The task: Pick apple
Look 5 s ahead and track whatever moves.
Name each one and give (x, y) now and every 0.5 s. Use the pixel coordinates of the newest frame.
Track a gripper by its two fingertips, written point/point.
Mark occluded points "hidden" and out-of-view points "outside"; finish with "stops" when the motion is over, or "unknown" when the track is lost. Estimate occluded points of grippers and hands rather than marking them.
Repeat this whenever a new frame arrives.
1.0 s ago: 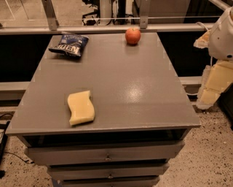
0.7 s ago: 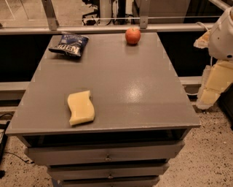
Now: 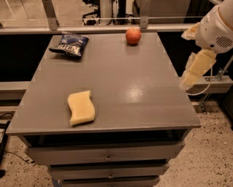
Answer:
robot gripper with yellow fingers: (183, 87)/(182, 36) (167, 75)/(175, 35) (153, 61)/(170, 31) (152, 61)/(169, 31) (145, 56)/(164, 29) (135, 49)/(157, 27) (127, 45)/(149, 27) (123, 44)/(143, 28) (121, 42)/(139, 28) (122, 40)/(136, 29) (125, 38)/(129, 32)

